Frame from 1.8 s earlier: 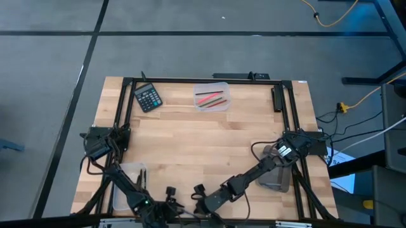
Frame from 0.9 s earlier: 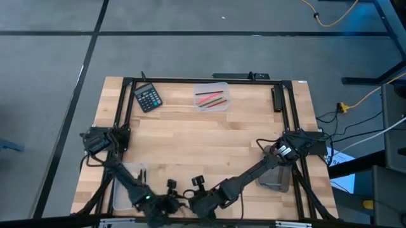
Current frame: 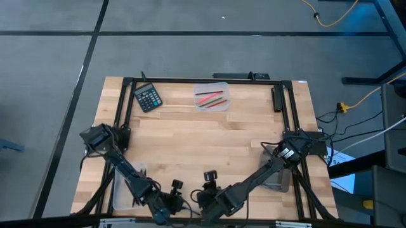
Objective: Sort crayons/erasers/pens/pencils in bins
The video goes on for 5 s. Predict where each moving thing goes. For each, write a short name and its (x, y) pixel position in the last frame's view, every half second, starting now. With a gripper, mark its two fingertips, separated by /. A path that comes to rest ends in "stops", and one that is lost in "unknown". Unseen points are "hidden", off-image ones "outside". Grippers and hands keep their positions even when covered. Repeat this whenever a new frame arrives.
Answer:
blue pen: (192, 211) (192, 210) (193, 206) (194, 193) (199, 178) (203, 164) (206, 151) (208, 139) (204, 136) (200, 136) (196, 142)
robot's left gripper: (187, 203)/(186, 208) (188, 206)/(187, 211) (187, 204)/(187, 204) (189, 193)/(189, 194) (198, 181)/(198, 181) (201, 169)/(201, 169) (206, 159)/(206, 159) (207, 141)/(208, 141) (201, 134)/(202, 134) (198, 137)/(198, 138) (198, 142)/(198, 143)
robot's right gripper: (204, 191)/(204, 187) (205, 197)/(204, 192) (204, 203)/(204, 198) (201, 195)/(201, 191) (219, 171)/(220, 167) (231, 168)/(232, 163) (226, 166)/(226, 160) (219, 155)/(221, 147) (214, 147)/(215, 139) (208, 137)/(208, 129) (201, 140)/(201, 134)

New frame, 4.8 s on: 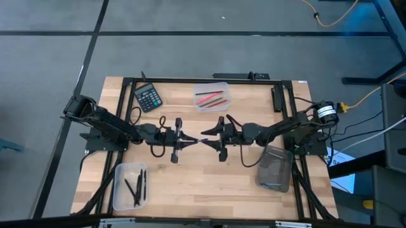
blue pen: (197, 141) (196, 144) (195, 143) (195, 146) (194, 145) (197, 140) (198, 127) (198, 116) (198, 113) (207, 112) hidden
robot's left gripper: (198, 141)/(198, 142) (198, 144)/(198, 145) (200, 143)/(200, 144) (199, 146)/(199, 147) (199, 146)/(199, 147) (200, 141)/(200, 141) (201, 128)/(201, 129) (200, 116)/(200, 117) (199, 113)/(199, 113) (198, 110)/(199, 113) (194, 99)/(196, 105)
robot's right gripper: (201, 141)/(201, 133) (201, 138)/(201, 133) (200, 139)/(200, 134) (200, 138)/(200, 132) (200, 137)/(200, 132) (200, 132)/(200, 126) (200, 126)/(201, 118) (201, 117)/(202, 109) (202, 111)/(202, 108) (201, 110)/(201, 108) (233, 118)/(234, 116)

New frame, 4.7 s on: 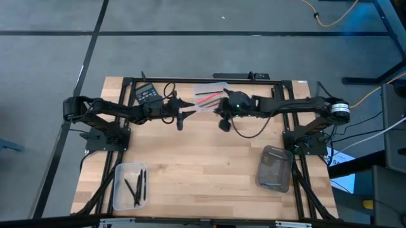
blue pen: (212, 111) hidden hidden hidden (275, 156) stops
robot's left gripper: (196, 106)/(197, 112) (195, 96)/(198, 101) (198, 98)/(200, 104) (174, 103)/(176, 110) (165, 108)/(166, 115) (162, 109)/(164, 115) (160, 109)/(162, 116) (156, 106)/(158, 113) stops
robot's right gripper: (213, 112)/(214, 110) (254, 131)/(255, 129) (271, 153)/(273, 151) (253, 145)/(255, 138) (233, 131)/(232, 124) (240, 121)/(239, 116) (252, 120)/(251, 115) (256, 120)/(255, 115) (257, 116)/(257, 111) (257, 124)/(255, 120) (262, 128)/(260, 123)

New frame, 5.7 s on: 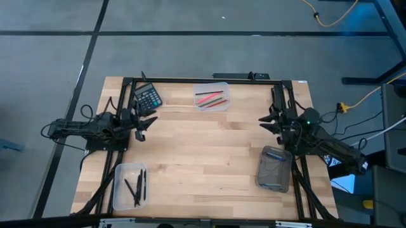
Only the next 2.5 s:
robot's left gripper: (156, 111)/(157, 117) (158, 119)/(158, 119) (158, 124)/(158, 124) stops
robot's right gripper: (260, 125)/(259, 120) (258, 129)/(258, 127) stops

